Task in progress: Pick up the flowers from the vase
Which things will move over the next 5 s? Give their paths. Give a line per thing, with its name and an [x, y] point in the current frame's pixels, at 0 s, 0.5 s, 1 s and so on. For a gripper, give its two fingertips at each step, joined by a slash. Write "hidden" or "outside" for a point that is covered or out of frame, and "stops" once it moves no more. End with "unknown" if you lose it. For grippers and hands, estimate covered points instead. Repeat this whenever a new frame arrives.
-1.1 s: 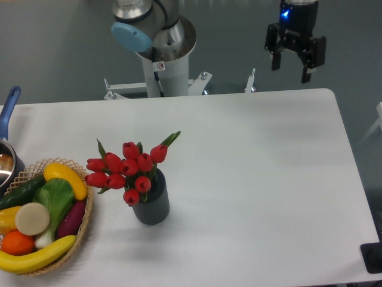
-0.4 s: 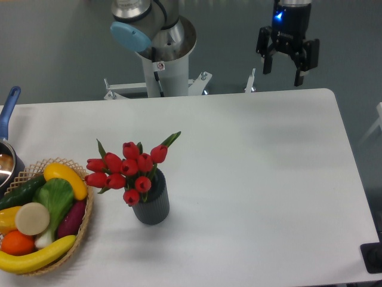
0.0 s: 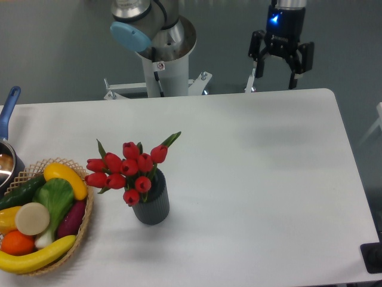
gripper: [290, 88]/[259, 78] [270, 98]/[235, 88] [253, 110]/[217, 98] [228, 134]/[196, 118] [199, 152]/[171, 132] [175, 168]/[150, 143] [164, 179]/[140, 152] [153, 191]/[131, 162] [145, 195]/[125, 165] [137, 191]/[123, 171] [138, 190]/[126, 172]

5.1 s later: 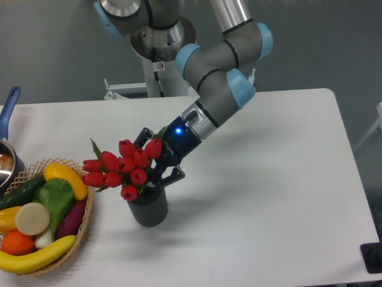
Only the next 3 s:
bouquet of red tulips: [123, 168] [121, 154] [119, 140] [116, 126] [164, 121] [212, 116] [265, 112]
gripper: [138, 190]/[126, 172] [136, 180]/[121, 161] [136, 166]/[119, 146] [135, 157]/[114, 136] [135, 150]/[112, 128] [204, 146]/[178, 128] [274, 140]/[246, 126]

